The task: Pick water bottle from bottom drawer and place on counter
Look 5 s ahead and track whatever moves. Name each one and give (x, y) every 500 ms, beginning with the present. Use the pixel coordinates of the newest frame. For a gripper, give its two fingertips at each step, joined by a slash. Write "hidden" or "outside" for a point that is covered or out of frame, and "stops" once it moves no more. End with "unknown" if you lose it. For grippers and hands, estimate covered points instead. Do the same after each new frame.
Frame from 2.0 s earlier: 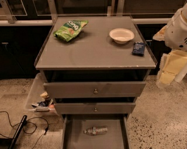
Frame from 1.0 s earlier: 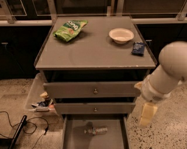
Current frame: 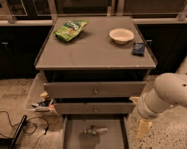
robot gripper: (130, 98)/(138, 139) (126, 102)/(132, 139) (123, 106)/(127, 139) (121, 109)/(124, 141) (117, 113)/(120, 144) (111, 117)/(114, 147) (105, 121)/(107, 148) (103, 122)/(105, 148) (101, 122)/(102, 148) (100, 121)/(101, 147) (100, 121)/(100, 145)

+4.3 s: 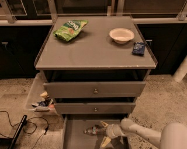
clear plastic water bottle: (96, 131) (96, 131) (96, 131) (95, 131) (95, 131) (95, 131) (95, 132) (97, 133) (101, 134) (106, 132) (111, 124)
robot gripper: (101, 122)/(101, 147) (100, 121)/(101, 146) (99, 122)/(99, 143) (98, 124)/(97, 140) (96, 126)/(96, 137) (96, 126)/(96, 136) (96, 127)/(96, 136) (97, 128)/(97, 138) (102, 129)/(102, 140) (107, 127)/(108, 139) (113, 118)/(113, 130)

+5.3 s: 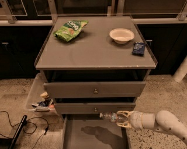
clear plastic water bottle: (115, 118) (118, 109) (121, 96) (122, 80) (120, 64) (117, 59) (112, 47) (104, 42) (95, 44) (93, 48) (94, 50)
robot gripper: (117, 112)/(117, 124) (120, 103)/(121, 115) (123, 89)/(124, 102) (124, 73)/(126, 87) (121, 55)/(123, 71) (118, 50)/(121, 66) (115, 38)/(117, 54) (107, 34)/(109, 49) (97, 36)/(100, 50) (95, 41)/(98, 53) (96, 43)/(98, 54)

